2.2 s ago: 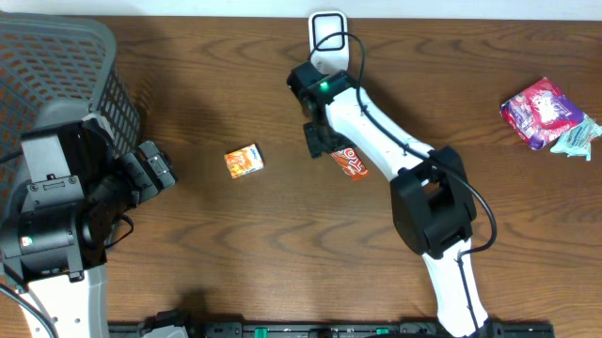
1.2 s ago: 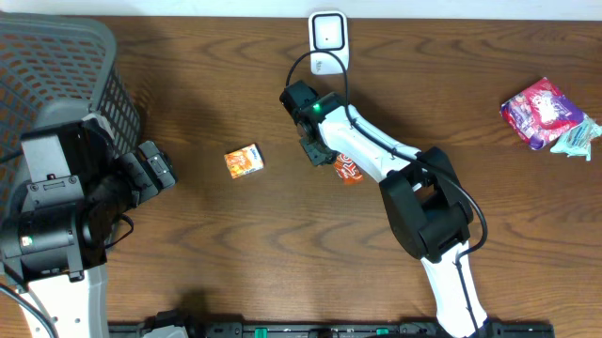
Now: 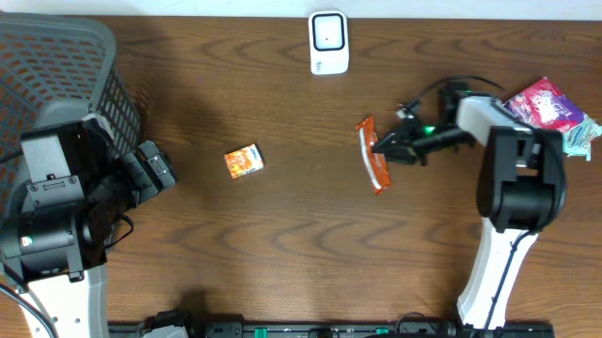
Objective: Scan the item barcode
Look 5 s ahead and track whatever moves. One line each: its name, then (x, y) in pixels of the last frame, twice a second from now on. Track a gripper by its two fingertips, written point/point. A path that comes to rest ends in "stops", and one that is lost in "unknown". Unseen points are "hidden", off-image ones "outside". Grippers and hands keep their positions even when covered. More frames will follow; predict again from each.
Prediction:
red-orange candy bar: (373, 155) (377, 156) (378, 157) (378, 159) (378, 159) (372, 159) (364, 161) (350, 166) (338, 171) (330, 176) (327, 178)
robot's right gripper: (374, 150)/(378, 155) (403, 137)/(411, 142) (376, 137)/(376, 137) (375, 145)/(375, 145) (367, 130)/(397, 132) (363, 143)/(380, 144) (367, 147)/(367, 147) (381, 138)/(381, 138) (320, 157)/(333, 153) (310, 141)/(338, 133) (299, 150)/(341, 137)

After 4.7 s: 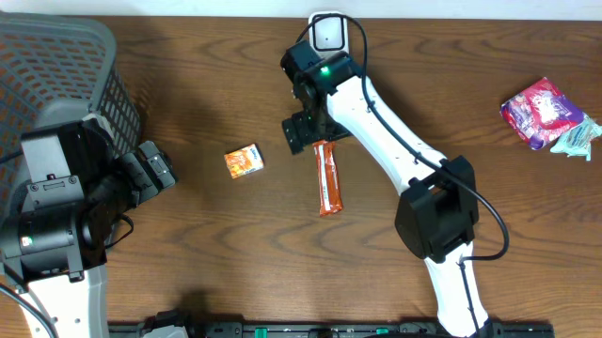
red-orange candy bar: (327, 178) (327, 178) (327, 178) (327, 178) (326, 178) (323, 177) (325, 167) (339, 146) (353, 117) (353, 120) (344, 139)
robot's right gripper: (298, 148)/(339, 135) (312, 149)/(354, 134) (329, 155)/(368, 148) (321, 178)/(358, 172) (319, 176)/(353, 172) (322, 199)/(340, 197) (322, 191)/(322, 191) (355, 158)/(355, 158) (371, 136)/(371, 136) (364, 137)/(364, 137) (331, 172)/(347, 164)

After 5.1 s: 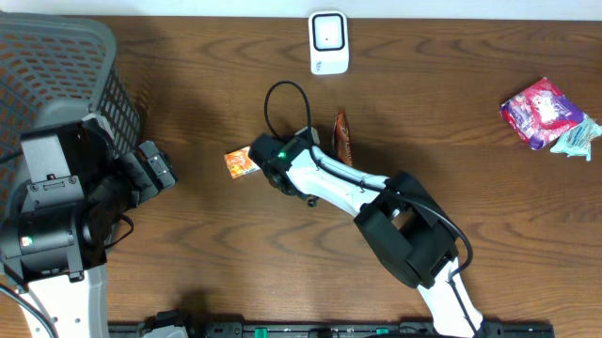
red-orange candy bar: (342, 143) (353, 153) (353, 153) (354, 153) (346, 151) (331, 147) (318, 150) (336, 159) stops
robot's right gripper: (325, 174)/(341, 166) (306, 137)/(333, 128) (332, 137)/(358, 131) (329, 137)/(351, 133) (345, 145)/(360, 142) (346, 145)/(346, 145) (308, 146)/(308, 146) (345, 148)/(352, 152) (339, 142)/(364, 146) (321, 158)/(350, 151) (312, 160)/(342, 148)

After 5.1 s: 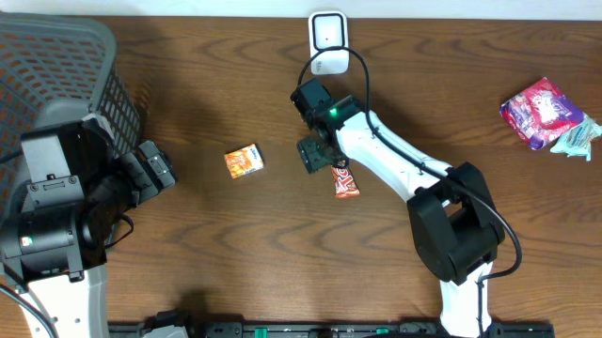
red-orange candy bar: (340, 161) (336, 158) (323, 116) (329, 74) (338, 36) (401, 55) (537, 102) (581, 131) (559, 139) (546, 139) (546, 139)
pink and purple packet: (542, 113) (542, 113) (542, 113) (542, 113) (542, 113) (542, 113) (542, 113) (542, 113) (536, 109) (527, 102) (527, 102)
robot's right gripper: (313, 161)/(342, 150) (327, 169)/(338, 165) (318, 107)/(318, 107) (322, 32)/(322, 32) (338, 26)/(338, 26) (438, 22)/(438, 22) (574, 97)/(574, 97) (587, 127)/(587, 127) (557, 134)/(557, 134) (542, 132)/(558, 142) (522, 67)/(551, 93)

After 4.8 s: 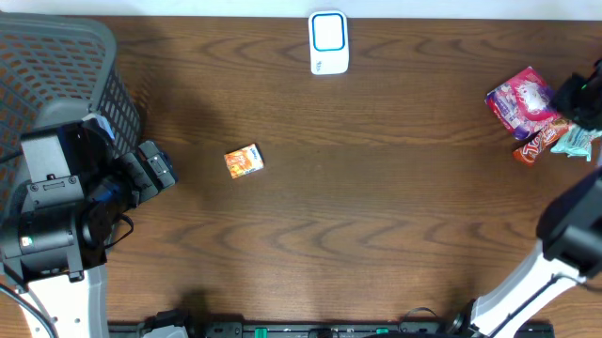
small orange box: (244, 161) (244, 161) (244, 161) (244, 161) (244, 161) (244, 169) (244, 183) (244, 186) (243, 187) (261, 149) (317, 44)
robot's right gripper: (554, 102)/(572, 115) (408, 66)/(438, 79) (252, 121)/(277, 111) (247, 158)/(260, 153) (250, 152)/(264, 144) (239, 136)/(239, 136) (259, 179)/(259, 179) (246, 172)/(266, 163) (247, 187)/(248, 187) (261, 156)/(261, 156) (336, 40)/(336, 40)

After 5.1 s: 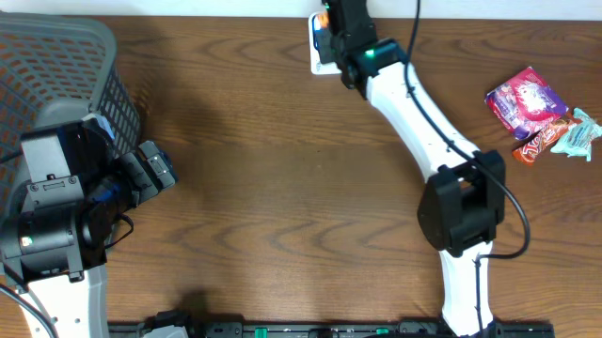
small orange box: (329, 21) hidden hidden hidden (565, 143) (561, 153) (556, 163) (553, 169) stops
robot's right gripper: (337, 27)/(337, 27) (345, 36)/(345, 36) (460, 38)/(460, 38) (585, 116)/(585, 116) (558, 111)/(598, 136) (550, 88)/(596, 119) (459, 137)/(511, 157) (418, 205)/(466, 222) (415, 210)/(462, 227) (407, 190)/(451, 199) (408, 198)/(451, 187)

